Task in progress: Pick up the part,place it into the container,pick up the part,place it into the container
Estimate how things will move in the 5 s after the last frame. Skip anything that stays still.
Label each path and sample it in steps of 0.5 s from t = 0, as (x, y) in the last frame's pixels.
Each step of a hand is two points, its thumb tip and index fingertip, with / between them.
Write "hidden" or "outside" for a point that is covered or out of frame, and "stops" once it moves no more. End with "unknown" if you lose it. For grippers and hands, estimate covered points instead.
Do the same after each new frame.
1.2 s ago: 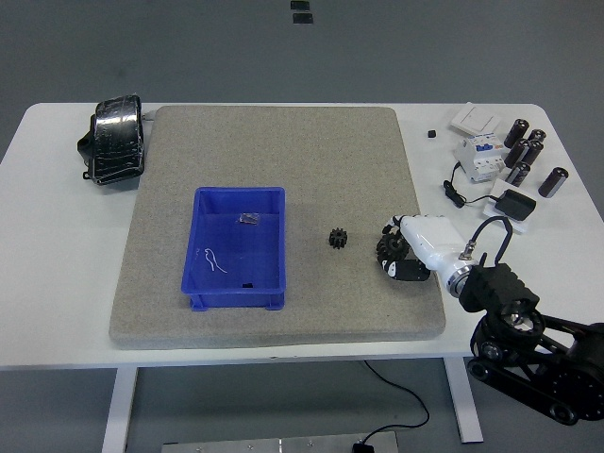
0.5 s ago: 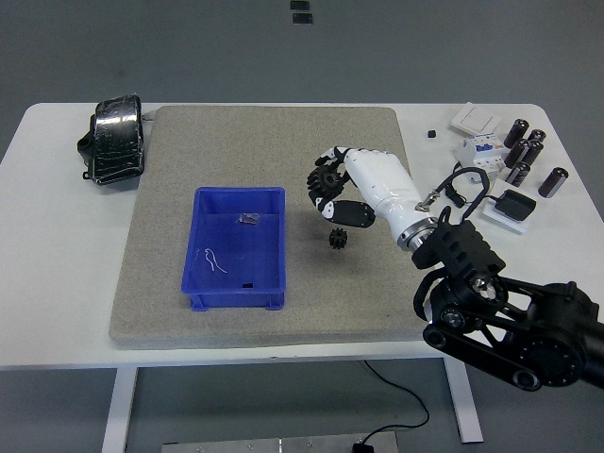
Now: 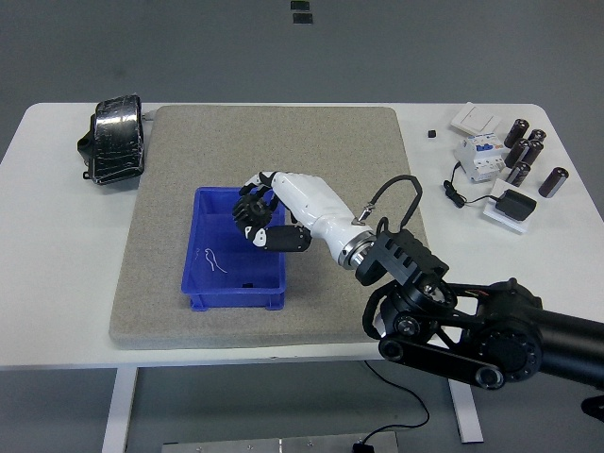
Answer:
large black gear: (252, 213) (253, 213) (255, 227) (259, 247) (262, 250) stops
small black gear: hidden hidden hidden hidden hidden (338, 238) (338, 238) (338, 239) (339, 241) (335, 235) (302, 220)
white and black robot hand: (248, 230)/(242, 192) (250, 229)/(244, 191) (250, 245)/(243, 209) (252, 248)/(242, 210) (283, 248)/(276, 212) (322, 247)/(319, 214) (334, 251)/(330, 220) (329, 253)/(327, 229) (331, 250)/(327, 233) (328, 244)/(324, 229) (297, 231)/(291, 211)

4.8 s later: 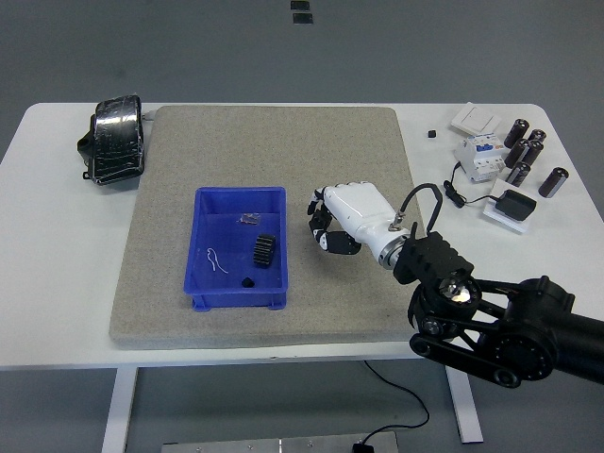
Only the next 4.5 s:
small black gear: (321, 220) (275, 220) (257, 246) (271, 279) stops
white and black robot hand: (314, 229)/(310, 211) (272, 233)/(262, 210) (252, 256)/(241, 235) (247, 249)/(236, 228) (302, 201)/(299, 179) (374, 178)/(372, 150) (449, 170)/(445, 132) (494, 153)/(493, 112) (514, 144)/(514, 101) (525, 139)/(525, 98)

